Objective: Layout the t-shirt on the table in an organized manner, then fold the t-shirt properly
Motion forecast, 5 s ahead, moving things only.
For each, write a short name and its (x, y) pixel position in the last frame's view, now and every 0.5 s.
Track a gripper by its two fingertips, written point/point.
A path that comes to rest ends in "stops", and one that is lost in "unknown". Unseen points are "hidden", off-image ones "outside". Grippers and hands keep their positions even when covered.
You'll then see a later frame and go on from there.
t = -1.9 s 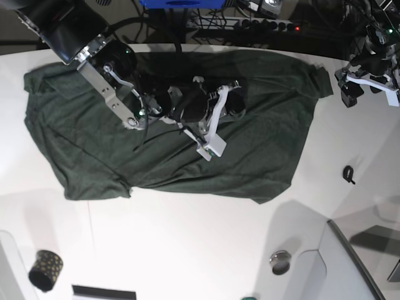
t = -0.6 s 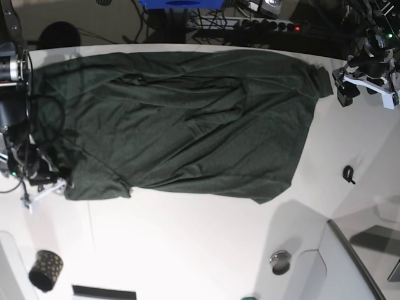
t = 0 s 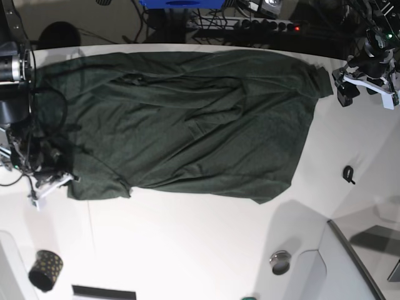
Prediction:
robot's right gripper: (70, 183)/(69, 183) (85, 175)/(84, 175) (74, 187)/(60, 182) (81, 182)/(65, 179) (76, 177)/(73, 176) (85, 179)/(85, 179) (110, 130)/(109, 130) (118, 134)/(98, 138) (83, 178)/(68, 173) (89, 167)/(74, 163) (81, 173)/(81, 173)

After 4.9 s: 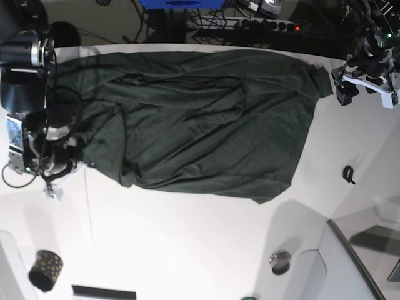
robot's right gripper: (82, 163)/(82, 163) (86, 190)/(85, 189) (83, 212)/(82, 212) (82, 220)/(81, 220) (77, 243)/(77, 243) (113, 170)/(112, 170) (152, 129)/(136, 136) (98, 182)/(83, 182) (97, 176)/(84, 175) (90, 175)/(90, 175) (71, 207)/(70, 207)

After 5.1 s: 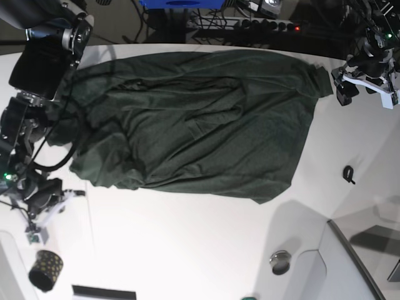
robot's right gripper: (67, 212)/(66, 212) (89, 192)/(76, 191) (79, 191)/(63, 184) (81, 183)/(64, 176) (81, 180)/(64, 173) (79, 175)/(79, 174) (64, 191)/(63, 191) (49, 210)/(49, 209) (46, 222)/(46, 222) (46, 239)/(45, 239) (83, 264)/(83, 264)

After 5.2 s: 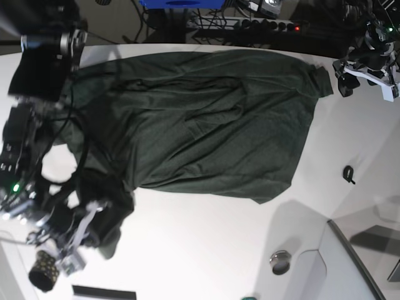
robot's left gripper: (369, 83)/(345, 93) (369, 85)/(345, 95) (369, 85)/(345, 94) (369, 83)/(346, 93) (370, 83)/(346, 93) (370, 85)/(346, 95) (370, 84)/(346, 94) (399, 74)/(379, 87) (399, 70)/(378, 83) (399, 69)/(378, 82) (384, 76)/(360, 83)
robot's right gripper: (103, 247)/(102, 248) (132, 165)/(132, 166) (145, 166)/(121, 176) (119, 216)/(99, 211) (107, 212)/(90, 206) (119, 209)/(102, 204) (111, 202)/(111, 201) (149, 184)/(148, 184) (250, 145)/(250, 145) (273, 123)/(265, 134) (120, 179)/(98, 185)

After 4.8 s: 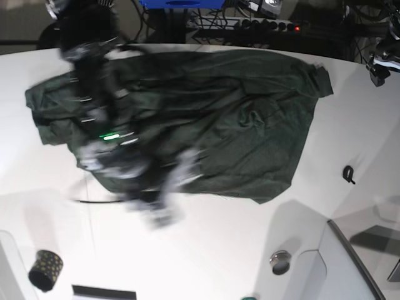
dark green t-shirt: (180, 122) (180, 122) (180, 122) (180, 122) (180, 122) (178, 122) (176, 122) (173, 125) (173, 125) (172, 125) (167, 124)
robot's left gripper: (398, 70)/(377, 83) (339, 95)/(312, 95) (319, 97)/(302, 99) (307, 88)/(306, 88) (307, 85)/(307, 86) (311, 81)/(310, 82) (312, 80)/(312, 80) (319, 105)/(319, 105) (321, 103)/(321, 103) (321, 100)/(321, 100) (343, 100)/(343, 100)
robot's right gripper: (205, 190)/(181, 203) (79, 148)/(59, 155) (91, 143)/(71, 150) (91, 136)/(71, 143) (83, 142)/(78, 144) (65, 173)/(64, 173) (54, 171)/(52, 171) (28, 180)/(13, 178) (38, 151)/(23, 150) (60, 118)/(58, 118) (43, 105)/(41, 105)

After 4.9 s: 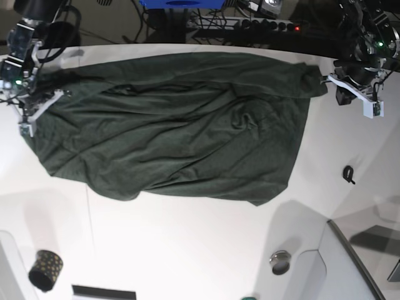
dark green t-shirt: (169, 125) (160, 122) (162, 121) (168, 120) (170, 120) (170, 120) (170, 120) (170, 120) (170, 120) (172, 121) (173, 129)
robot's left gripper: (342, 102)/(341, 102) (332, 114)/(332, 114) (281, 128)/(281, 128) (303, 118)/(303, 119) (315, 134)/(315, 134) (323, 152)/(303, 154) (315, 172)/(295, 175) (292, 184)/(273, 188) (283, 186)/(277, 188) (293, 194)/(292, 195) (305, 199)/(304, 199)
robot's right gripper: (49, 108)/(47, 108) (33, 126)/(30, 126) (28, 176)/(16, 174) (45, 184)/(29, 179) (62, 184)/(47, 181) (66, 181)/(51, 177) (59, 178)/(58, 177) (53, 183)/(52, 183) (53, 183)/(52, 182) (57, 183)/(56, 183) (46, 201)/(45, 201)

